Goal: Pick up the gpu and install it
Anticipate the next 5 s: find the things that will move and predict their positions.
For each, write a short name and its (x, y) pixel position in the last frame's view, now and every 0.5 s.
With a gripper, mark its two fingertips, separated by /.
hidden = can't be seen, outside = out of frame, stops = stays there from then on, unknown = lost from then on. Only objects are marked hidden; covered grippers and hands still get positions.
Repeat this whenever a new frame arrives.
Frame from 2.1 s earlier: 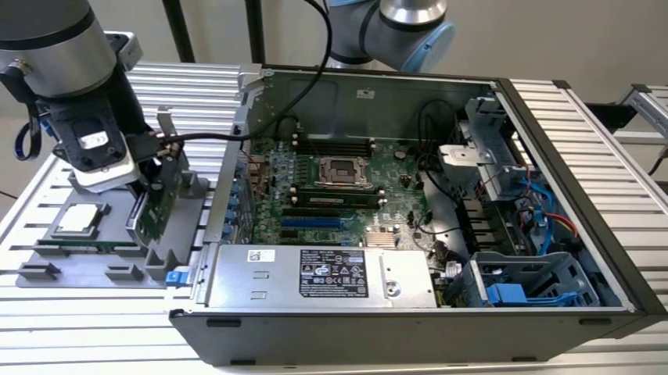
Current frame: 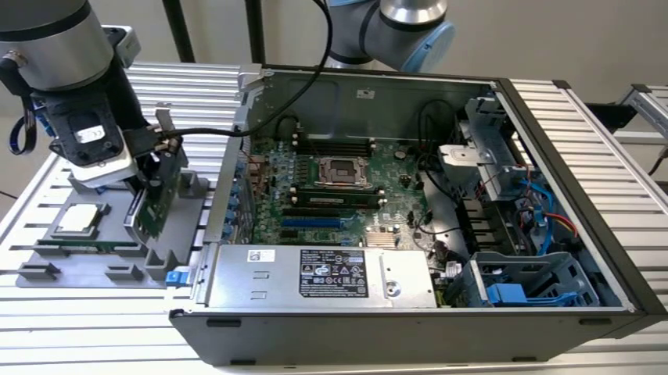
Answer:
green graphics card: (156, 192) (155, 191) (154, 190) (154, 189) (153, 187) (153, 186) (152, 184) (152, 183) stops
gripper: (152, 194)/(152, 194) (152, 194)/(152, 194) (151, 193)/(151, 193) (151, 192)/(151, 192) (150, 190)/(150, 190) (149, 188)/(149, 188) (148, 186)/(148, 186) (147, 185)/(147, 185) stops

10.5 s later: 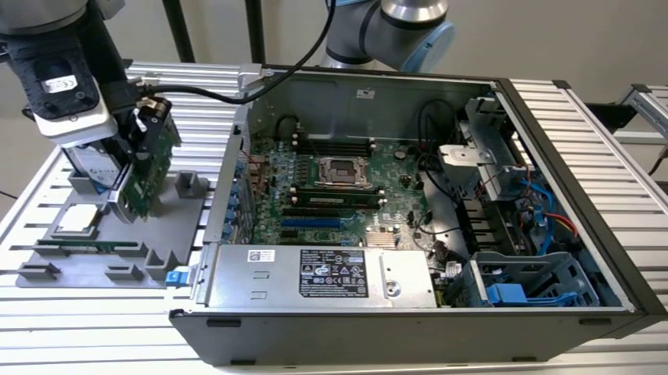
green graphics card: (145, 168) (145, 166) (144, 166) (144, 166) (144, 164) (143, 162) (142, 160) (140, 157) (139, 154) stops
gripper: (140, 170)/(140, 170) (139, 169)/(139, 169) (139, 168)/(139, 168) (138, 168)/(138, 168) (138, 167)/(138, 167) (137, 165)/(137, 165) (136, 162)/(136, 162) (134, 160)/(134, 160) (133, 157)/(133, 157) stops

